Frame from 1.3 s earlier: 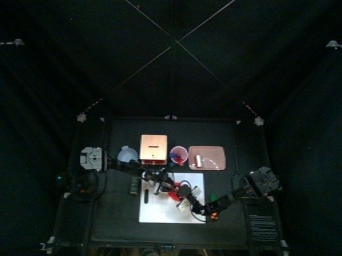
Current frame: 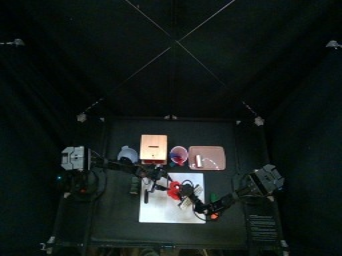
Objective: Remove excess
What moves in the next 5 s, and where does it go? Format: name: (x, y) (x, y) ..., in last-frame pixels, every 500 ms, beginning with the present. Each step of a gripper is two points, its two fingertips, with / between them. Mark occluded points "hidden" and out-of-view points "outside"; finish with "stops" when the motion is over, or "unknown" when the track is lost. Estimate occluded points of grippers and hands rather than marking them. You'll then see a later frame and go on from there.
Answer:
robot's left gripper: (173, 180)/(169, 191) (172, 179)/(168, 190) (171, 178)/(168, 189) (170, 179)/(168, 190) (170, 180)/(168, 191) (171, 180)/(169, 191) (171, 184)/(170, 192) (171, 188)/(170, 194) stops

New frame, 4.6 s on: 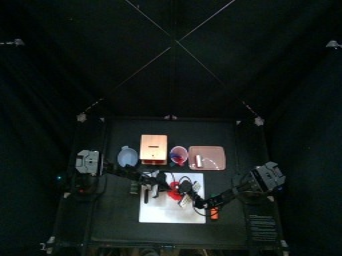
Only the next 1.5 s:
robot's right gripper: (175, 192)/(179, 187) (175, 190)/(178, 186) (176, 187)/(179, 182) (178, 181)/(182, 178)

